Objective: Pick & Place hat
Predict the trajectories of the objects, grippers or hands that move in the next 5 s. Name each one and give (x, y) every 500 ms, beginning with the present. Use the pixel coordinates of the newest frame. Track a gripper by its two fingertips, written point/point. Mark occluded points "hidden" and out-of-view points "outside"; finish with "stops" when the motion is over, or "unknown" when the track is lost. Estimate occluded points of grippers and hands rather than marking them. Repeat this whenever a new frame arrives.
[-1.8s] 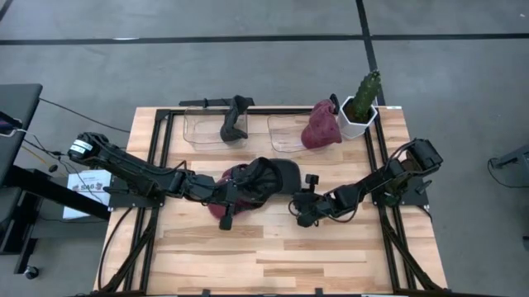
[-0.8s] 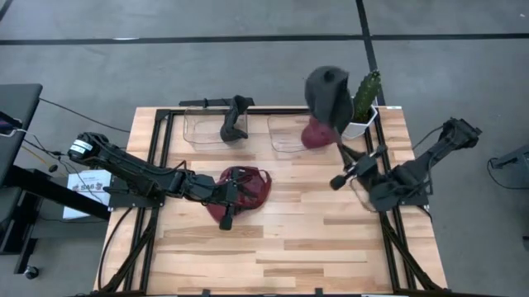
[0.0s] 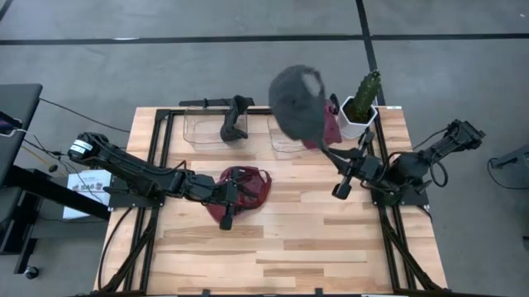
dark gray baseball cap: (298, 102) (290, 112) (275, 128) (272, 134) (270, 136) (271, 140) (274, 144) (276, 144) (276, 139) (274, 132) (276, 134)
robot's left gripper: (258, 198)/(257, 208) (243, 152)/(246, 163) (230, 105)/(238, 115) (266, 98)/(274, 106) (246, 83)/(257, 91) (260, 77)/(269, 86) (288, 111)/(294, 119) (280, 122)/(285, 129) (255, 106)/(263, 114) (228, 87)/(238, 96) (242, 79)/(251, 86)
robot's right gripper: (324, 149)/(324, 149) (320, 155)/(320, 155) (306, 167)/(306, 167) (303, 171)/(303, 171) (303, 172)/(303, 172) (302, 175)/(302, 174) (302, 173)/(302, 173) (308, 163)/(308, 163) stops

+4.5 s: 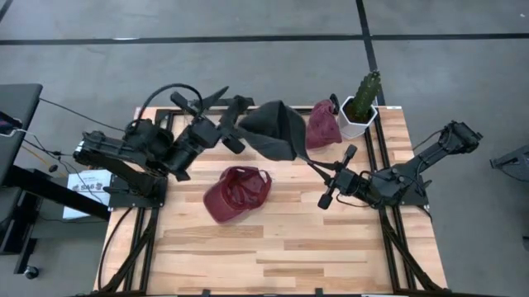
dark gray baseball cap: (274, 131) (276, 134) (279, 134) (281, 130) (283, 126) (283, 126) (281, 129) (280, 130) stops
robot's left gripper: (229, 87)/(239, 96) (245, 81)/(254, 88) (278, 109)/(284, 118) (254, 90)/(263, 99) (233, 69)/(243, 78) (245, 130)/(247, 139) (249, 143)/(250, 154) (251, 141)/(252, 151) (255, 140)/(256, 151) (260, 143)/(260, 153) (257, 144)/(257, 155)

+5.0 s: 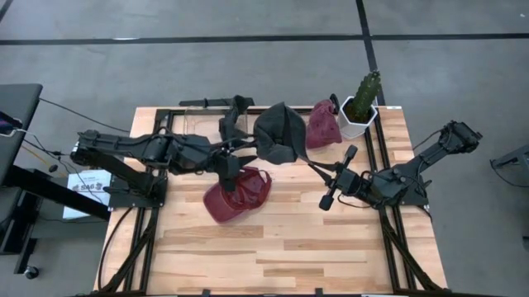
dark gray baseball cap: (280, 134) (280, 134) (279, 134) (278, 136) (275, 140) (262, 155) (247, 156) (234, 139) (220, 132) (211, 132) (210, 129)
robot's left gripper: (258, 145)/(257, 155) (256, 143)/(255, 155) (256, 144)/(255, 156) (258, 145)/(256, 156) (258, 145)/(257, 152) (259, 146)/(259, 147) (245, 136)/(245, 138) (216, 119)/(216, 121) (205, 115)/(205, 116) (200, 112)/(200, 114) (201, 108)/(200, 109)
robot's right gripper: (309, 163)/(309, 163) (309, 163)/(309, 163) (309, 164)/(309, 164) (308, 165)/(308, 165) (308, 166)/(308, 165) (303, 169)/(306, 161) (298, 172)/(305, 157) stops

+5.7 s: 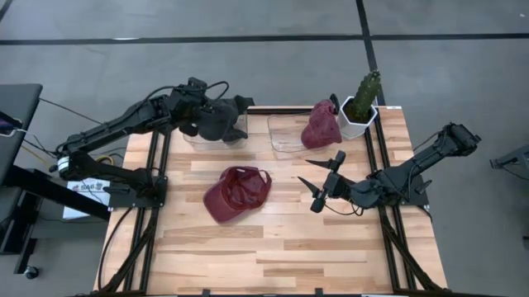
robot's left gripper: (208, 99)/(207, 101) (213, 106)/(212, 108) (213, 103)/(212, 104) (219, 106)/(218, 107) (219, 107)/(218, 108) (218, 102)/(215, 105) (218, 90)/(215, 95) (192, 68)/(196, 73) (213, 104)/(219, 110) (240, 189)/(237, 197) (225, 191)/(226, 198)
robot's right gripper: (298, 176)/(306, 161) (299, 176)/(306, 161) (299, 177)/(306, 161) (299, 176)/(306, 160) (298, 172)/(306, 157) (298, 172)/(306, 157) (298, 172)/(306, 157) (298, 174)/(305, 159) (295, 190)/(300, 174) (290, 196)/(294, 181) (282, 201)/(286, 187)

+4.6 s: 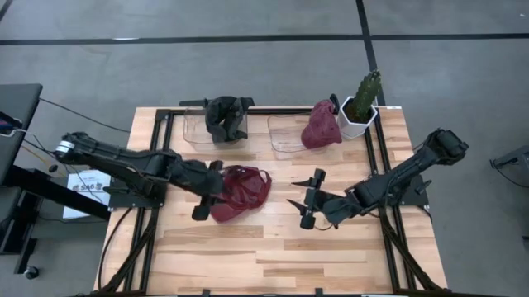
maroon baseball cap: (237, 194) (237, 194) (237, 194) (237, 194) (237, 194) (240, 194) (247, 195) (255, 199) (257, 202) (259, 201) (261, 195)
robot's left gripper: (233, 195)/(231, 202) (224, 191)/(225, 198) (221, 187)/(223, 193) (215, 177)/(218, 182) (215, 182)/(218, 187) (215, 186)/(217, 191) (224, 189)/(225, 190) (232, 192)/(232, 193) (232, 194)/(232, 195) (233, 193)/(233, 193) (237, 188)/(237, 189)
robot's right gripper: (287, 199)/(291, 184) (282, 201)/(286, 187) (282, 202)/(286, 187) (282, 202)/(286, 187) (282, 204)/(286, 189) (282, 204)/(286, 189) (282, 204)/(286, 189) (287, 182)/(296, 170) (300, 164)/(306, 159) (305, 155)/(305, 155) (286, 150)/(286, 150)

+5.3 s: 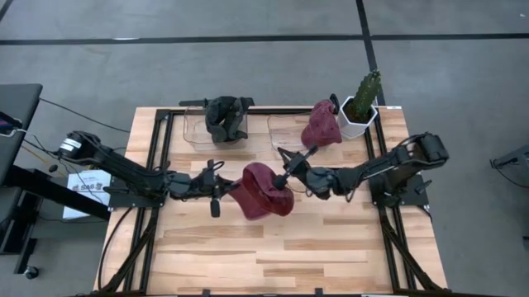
maroon baseball cap: (262, 191) (262, 192) (263, 194) (263, 197) (264, 197) (264, 198) (264, 198) (263, 191) (268, 170) (272, 166) (274, 163)
robot's left gripper: (240, 184)/(240, 185) (246, 187)/(246, 188) (245, 194)/(245, 195) (245, 194)/(245, 194) (244, 192)/(245, 193) (244, 191)/(244, 192) (244, 191)/(244, 191) (243, 187)/(243, 188) (243, 170)/(243, 171) (248, 165)/(248, 165) (248, 165)/(248, 166)
robot's right gripper: (278, 149)/(278, 149) (270, 142)/(271, 142) (286, 134)/(286, 134) (289, 140)/(289, 140) (284, 142)/(284, 142) (291, 139)/(291, 139) (292, 147)/(292, 147) (299, 146)/(299, 146) (297, 173)/(297, 173) (300, 169)/(300, 169) (296, 165)/(299, 158)

